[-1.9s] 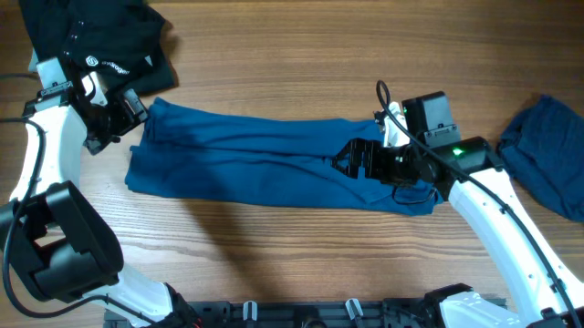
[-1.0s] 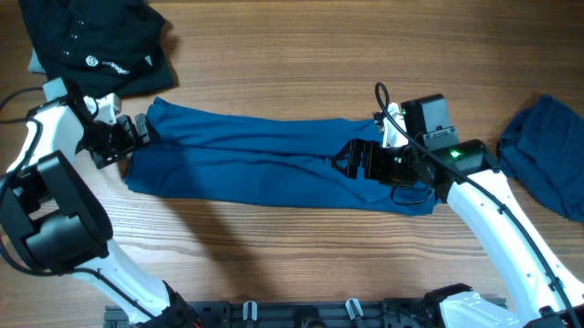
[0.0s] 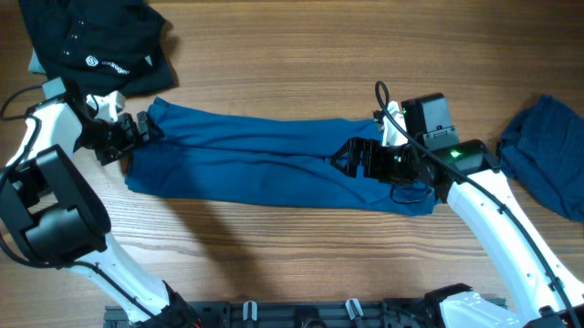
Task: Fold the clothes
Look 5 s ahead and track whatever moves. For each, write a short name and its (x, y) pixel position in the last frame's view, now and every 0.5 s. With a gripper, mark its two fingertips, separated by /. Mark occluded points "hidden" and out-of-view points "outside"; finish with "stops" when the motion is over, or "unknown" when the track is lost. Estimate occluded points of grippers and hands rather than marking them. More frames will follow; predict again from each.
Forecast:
blue shirt: (276, 160) (277, 160) (279, 160) (280, 160) (279, 159) (278, 159) (278, 159) (285, 159) (297, 161) (312, 162) (323, 163)
robot's left gripper: (131, 151)/(162, 136) (145, 150)/(174, 136) (165, 144)/(192, 132) (161, 145)/(179, 135) (162, 143)/(163, 142) (157, 141)/(157, 141) (150, 132)/(150, 132) (180, 132)/(181, 132) (213, 129)/(214, 129) (245, 146)/(245, 146) (273, 159)/(273, 159)

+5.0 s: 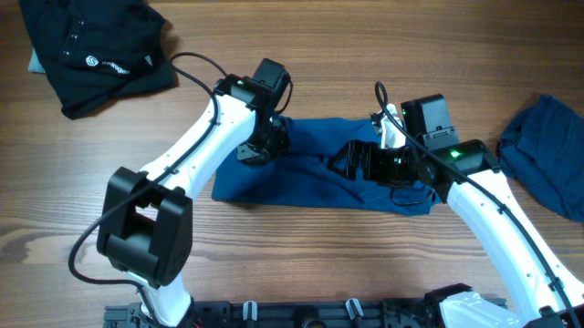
robot's left gripper: (273, 159)/(273, 159) (293, 159)/(293, 159) (290, 164)/(313, 159) (272, 155)/(294, 149) (246, 163)/(247, 163) (272, 187)/(272, 187) (304, 199)/(305, 199) (307, 200)/(307, 200) (254, 155)/(255, 155) (237, 169)/(239, 168) (226, 157)/(231, 156)

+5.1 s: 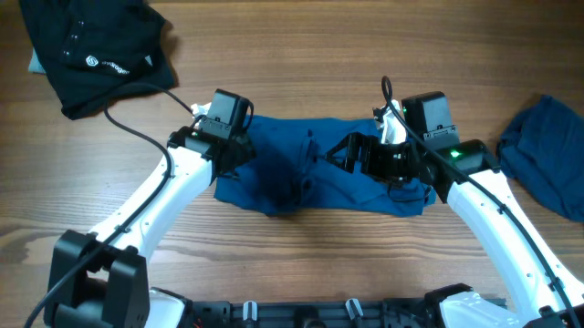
robot's left gripper: (235, 151)/(239, 150) (270, 137)/(276, 135) (270, 129)/(279, 123) (262, 153)/(266, 151) (288, 188)/(288, 188) (290, 198)/(290, 198) (295, 161)/(297, 161) (296, 144)/(302, 142) (275, 129)/(297, 123) (219, 148)/(264, 139) (164, 166)/(206, 143)
robot's right gripper: (329, 157)/(362, 169) (329, 157)/(362, 169) (330, 162)/(364, 174) (330, 158)/(362, 170) (330, 158)/(363, 171) (330, 158)/(363, 171) (329, 156)/(362, 169) (329, 156)/(362, 168) (330, 155)/(363, 168) (390, 133)/(425, 153) (435, 148)/(473, 168)

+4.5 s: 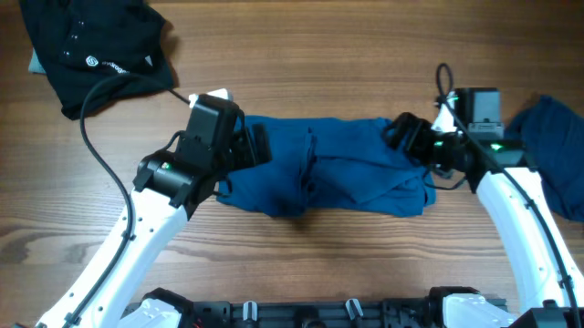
robot's left gripper: (219, 148)/(264, 139) (164, 166)/(206, 143) (164, 167)/(206, 143) (165, 171)/(206, 147) (172, 167)/(212, 144) stops
robot's right gripper: (390, 133)/(425, 153) (435, 148)/(473, 168) (408, 157)/(439, 171) (426, 152)/(456, 170) (412, 134)/(428, 139) (401, 152)/(401, 152) (416, 169)/(417, 169) (421, 134)/(455, 149) (417, 153)/(453, 170) (409, 164)/(444, 179) (399, 160)/(428, 174)

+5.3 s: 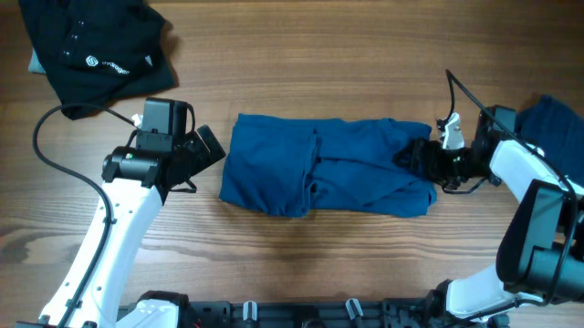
blue shirt: (327, 166) (325, 166) (331, 165) (346, 161) (361, 157) (349, 156) (339, 157) (336, 158) stops
robot's left gripper: (173, 169)/(213, 146) (173, 169)/(213, 146) (168, 169)/(208, 145) (139, 181)/(176, 151) stops
robot's right gripper: (395, 162)/(419, 175) (398, 173)/(406, 179) (410, 167)/(412, 169) (436, 164)/(438, 166) (433, 144)/(436, 146) (382, 140)/(385, 142) (362, 143)/(365, 144) (318, 152)/(337, 157) (289, 138)/(319, 144) (292, 122)/(333, 127) (300, 140)/(343, 145)

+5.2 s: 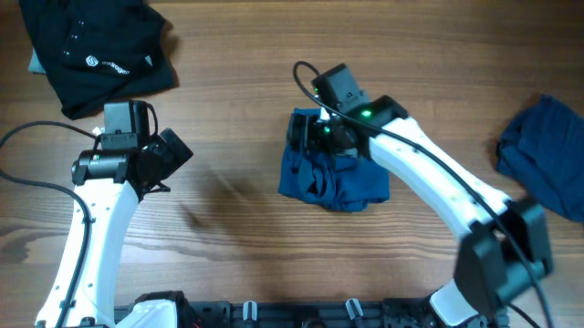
blue shirt: (335, 159) (336, 158) (335, 158) (333, 158) (330, 158) (331, 158) (331, 159) (331, 159) (329, 157) (325, 155) (323, 153)
robot's right gripper: (290, 139)/(331, 144) (265, 156)/(302, 155) (249, 164)/(286, 156) (243, 161)/(282, 150) (240, 151)/(281, 135) (246, 159)/(286, 146) (262, 141)/(303, 133) (271, 133)/(312, 129) (264, 131)/(303, 131) (252, 124)/(291, 124) (245, 124)/(283, 123)

